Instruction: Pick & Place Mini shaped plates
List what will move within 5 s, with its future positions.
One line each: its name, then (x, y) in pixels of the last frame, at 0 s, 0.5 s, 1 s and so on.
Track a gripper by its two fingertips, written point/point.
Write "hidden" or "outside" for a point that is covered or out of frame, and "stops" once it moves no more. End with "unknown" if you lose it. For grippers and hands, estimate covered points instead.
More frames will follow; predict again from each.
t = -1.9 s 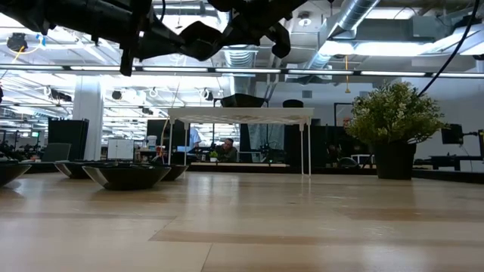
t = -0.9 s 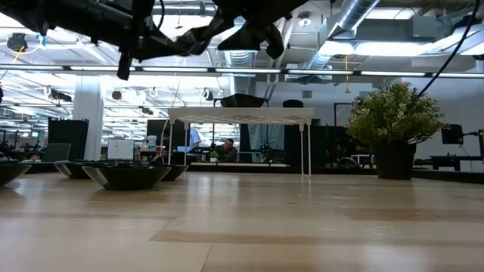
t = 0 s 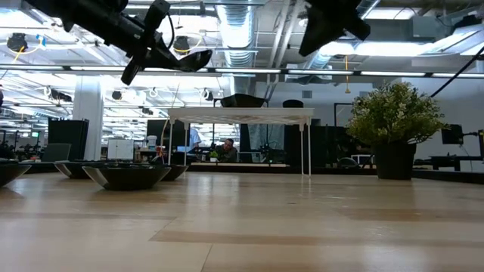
small black shaped plate: (194, 61) (194, 68) (206, 82) (203, 87) (199, 92) (198, 97) (200, 102) (201, 104) stops
left gripper: (184, 70)/(185, 66) (183, 74)/(185, 70) (194, 85)/(197, 82) (191, 90)/(193, 87) (187, 95)/(190, 92) (186, 99)/(188, 96) (187, 104)/(190, 101) (188, 106)/(190, 103) (187, 107)/(191, 104) (186, 107)/(191, 104) (183, 100)/(190, 97)
right gripper: (302, 56)/(299, 51) (326, 49)/(323, 45) (344, 32)/(342, 27) (350, 31)/(349, 26) (357, 29)/(355, 25) (362, 27)/(361, 24) (365, 24)/(364, 21) stops

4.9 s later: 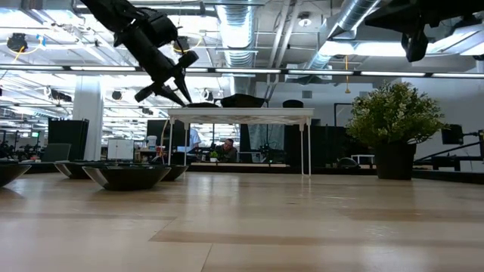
left gripper: (185, 106)/(192, 103) (175, 79)/(181, 73) (144, 103)/(151, 96) (110, 127)/(120, 120) (79, 133)/(90, 126) (72, 133)/(85, 127) (73, 132)/(85, 126) (73, 132)/(86, 126) (75, 131)/(87, 125) (77, 133)/(88, 128) (75, 146)/(85, 142)
right gripper: (366, 24)/(365, 21) (366, 24)/(365, 21) (366, 24)/(365, 21) (366, 24)/(365, 21) (367, 31)/(366, 27) (375, 27)/(374, 23) (380, 25)/(379, 21) (380, 24)/(380, 19) (390, 20)/(391, 15) (393, 23)/(394, 19) (393, 23)/(394, 19)

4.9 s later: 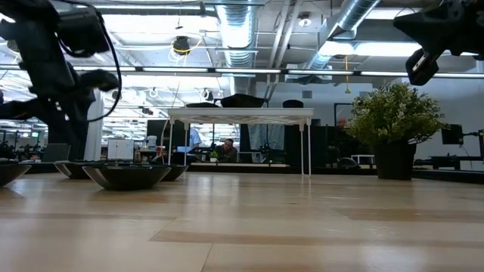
small black shaped plate: (83, 169) (83, 169) (84, 169) (86, 169) (89, 169) (91, 169) (105, 150) (130, 112) (163, 72) (187, 59) (202, 67)
left gripper: (75, 144)/(85, 139) (75, 156)/(85, 152) (75, 166)/(84, 162) (76, 168)/(83, 164) (78, 169)/(82, 167) (79, 171)/(82, 168) (88, 152)/(91, 149) (112, 114)/(115, 111) (147, 76)/(149, 72) (173, 62)/(175, 58) (189, 69)/(191, 66)

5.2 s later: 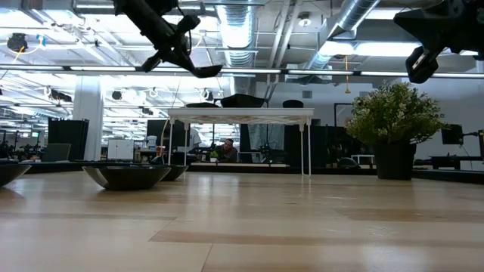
small black shaped plate: (206, 72) (200, 81) (204, 95) (204, 100) (203, 100) (203, 100) (203, 101) (202, 105) stops
left gripper: (194, 74)/(197, 71) (189, 84)/(191, 80) (192, 98)/(194, 95) (193, 103)/(195, 100) (191, 103)/(194, 100) (192, 103)/(194, 100) (192, 103)/(195, 101) (189, 101)/(194, 98) (178, 90)/(185, 87) (164, 92)/(170, 87) (157, 109)/(164, 103)

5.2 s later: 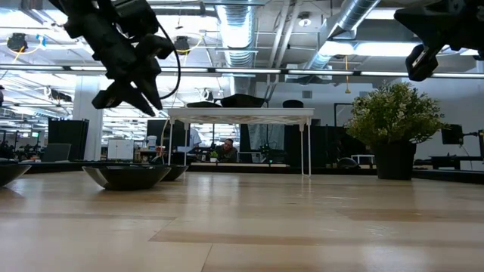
left gripper: (154, 116)/(162, 110) (151, 119)/(166, 106) (152, 119)/(170, 105) (150, 125)/(170, 113) (141, 156)/(162, 146) (138, 167)/(159, 160) (141, 169)/(161, 161) (145, 169)/(165, 161) (145, 170)/(166, 163) (147, 172)/(163, 166) (155, 171)/(159, 168)

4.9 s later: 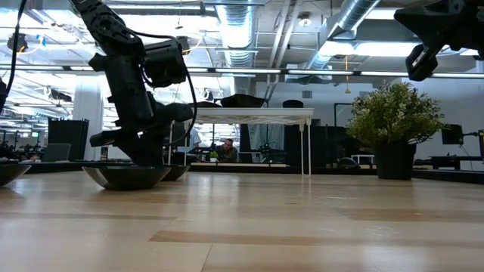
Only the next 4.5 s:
small black shaped plate: (168, 172) (172, 164) (180, 110) (196, 63) (207, 73) (208, 89) (204, 94) (205, 98) (203, 103) (203, 104)
left gripper: (155, 173)/(159, 169) (157, 164)/(160, 161) (164, 113)/(167, 110) (182, 68)/(184, 64) (197, 77)/(199, 73) (199, 93)/(201, 90) (195, 99)/(197, 96) (195, 103)/(197, 100) (191, 106)/(194, 103) (190, 107)/(193, 104)

